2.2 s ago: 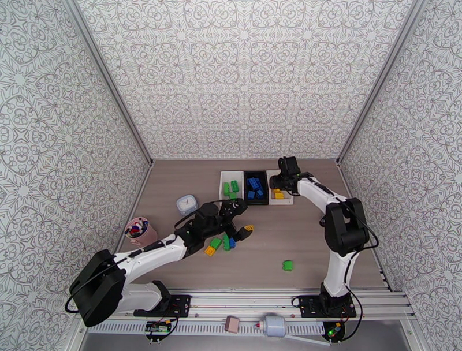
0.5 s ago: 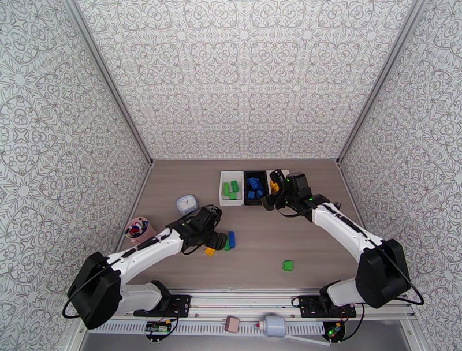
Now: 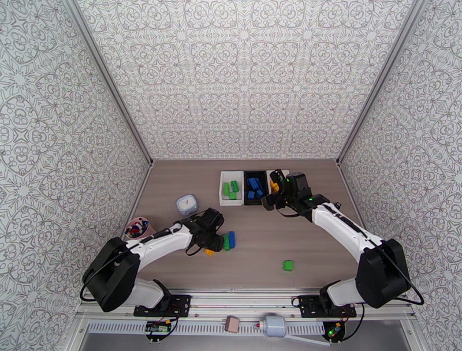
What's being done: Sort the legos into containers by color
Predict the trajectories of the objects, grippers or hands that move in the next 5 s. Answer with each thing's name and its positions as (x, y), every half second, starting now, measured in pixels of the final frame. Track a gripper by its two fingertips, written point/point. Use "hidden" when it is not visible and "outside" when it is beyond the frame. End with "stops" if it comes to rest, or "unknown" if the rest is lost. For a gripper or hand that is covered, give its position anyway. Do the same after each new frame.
left gripper: (220, 245)/(209, 238) (220, 242)/(212, 238) (225, 224)/(216, 220) (234, 192)/(225, 189) (239, 182)/(224, 180) (237, 183)/(213, 180) (219, 187)/(193, 185) (208, 191)/(181, 189) (207, 192)/(179, 190) (208, 192)/(180, 191) (213, 194)/(186, 192)
right gripper: (264, 199)/(285, 188) (264, 200)/(285, 188) (259, 201)/(280, 189) (249, 204)/(270, 191) (249, 205)/(269, 192) (248, 214)/(264, 198) (242, 235)/(244, 211) (236, 248)/(234, 224) (234, 248)/(232, 231) (234, 245)/(232, 232) (241, 237)/(241, 224)

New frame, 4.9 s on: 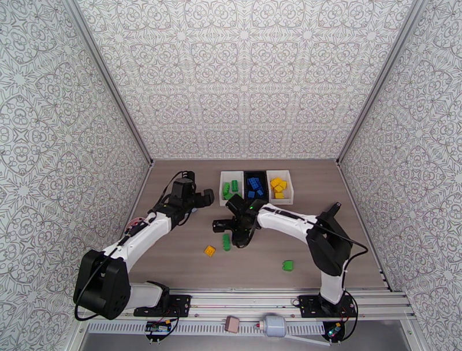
long blue lego brick: hidden (258, 213) (263, 191) hidden hidden hidden (258, 188) stops
left gripper: (211, 193)/(183, 191) (223, 201)/(197, 195) (234, 216)/(210, 204) (238, 222)/(215, 209) (235, 223)/(211, 214) (232, 223)/(206, 220) (231, 229)/(207, 228) (234, 239)/(214, 238) (232, 240)/(217, 238) (231, 240)/(220, 239) (231, 237)/(224, 236)
right gripper: (238, 242)/(236, 228) (253, 220)/(263, 207) (256, 193)/(269, 187) (252, 187)/(266, 183) (252, 187)/(269, 182) (253, 187)/(272, 181) (254, 191)/(275, 182) (257, 199)/(277, 186) stops

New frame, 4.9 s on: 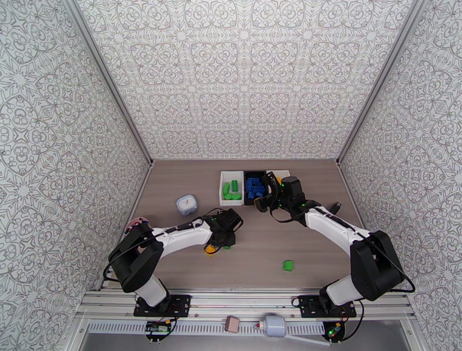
long green lego brick: (227, 241) (234, 203) hidden (235, 188) stops
square yellow lego brick: (209, 251) (209, 251) (209, 251) (209, 251) (209, 251) (209, 251) hidden hidden hidden hidden (241, 231)
left gripper: (230, 241)/(223, 240) (237, 205)/(230, 203) (243, 185)/(236, 183) (243, 182)/(231, 180) (243, 179)/(221, 180) (227, 179)/(202, 183) (217, 181)/(191, 186) (213, 182)/(188, 187) (212, 183)/(186, 187) (212, 187)/(186, 189) (227, 203)/(202, 197)
right gripper: (256, 201)/(276, 188) (257, 202)/(278, 189) (259, 205)/(280, 192) (259, 205)/(281, 193) (249, 215)/(267, 200) (222, 242)/(236, 223) (207, 256)/(219, 237) (205, 257)/(215, 243) (206, 254)/(213, 246) (212, 252)/(218, 245) (233, 238)/(240, 231)

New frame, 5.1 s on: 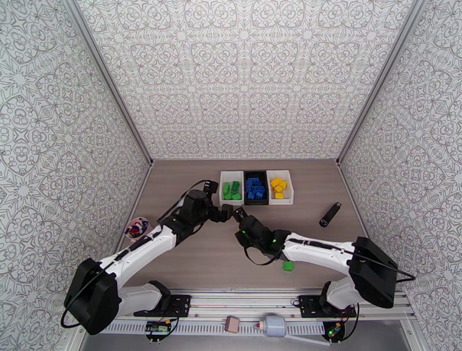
square yellow lego brick: (241, 231) (256, 212) (272, 193) (277, 185) stops
square green lego brick: (288, 265) (288, 265) (288, 265) (288, 265) (288, 265) (288, 265) (288, 265) (288, 265) (285, 262) (264, 235) (246, 208)
left gripper: (230, 207)/(206, 199) (240, 220)/(218, 207) (250, 233)/(230, 215) (257, 244)/(242, 222) (270, 257)/(261, 231) (287, 272)/(286, 242) (287, 274)/(288, 253) (287, 269)/(289, 261) (284, 266)/(286, 258) (265, 240)/(263, 231) (249, 212)/(242, 205)
right gripper: (238, 235)/(245, 227) (253, 215)/(261, 209) (268, 194)/(277, 191) (272, 184)/(290, 182) (275, 186)/(300, 185) (284, 189)/(311, 190) (288, 191)/(315, 192) (290, 191)/(317, 193) (290, 195)/(317, 195) (287, 198)/(313, 197) (275, 202)/(300, 196)

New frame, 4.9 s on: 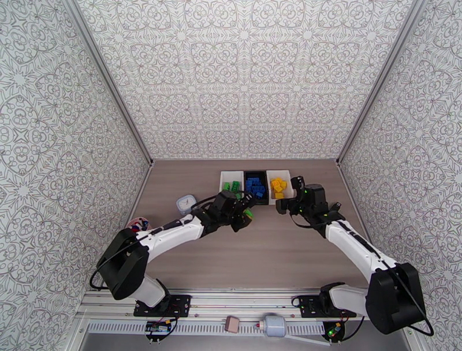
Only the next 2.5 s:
square green lego brick: (248, 214) (238, 186) hidden (230, 181) stops
left gripper: (250, 218)/(245, 210) (241, 188)/(233, 184) (238, 183)/(228, 180) (238, 186)/(214, 181) (209, 199)/(182, 198) (197, 201)/(170, 201)
right gripper: (279, 202)/(304, 196) (259, 204)/(282, 194) (258, 205)/(281, 194) (265, 204)/(289, 195) (295, 202)/(324, 199) (301, 203)/(330, 201)

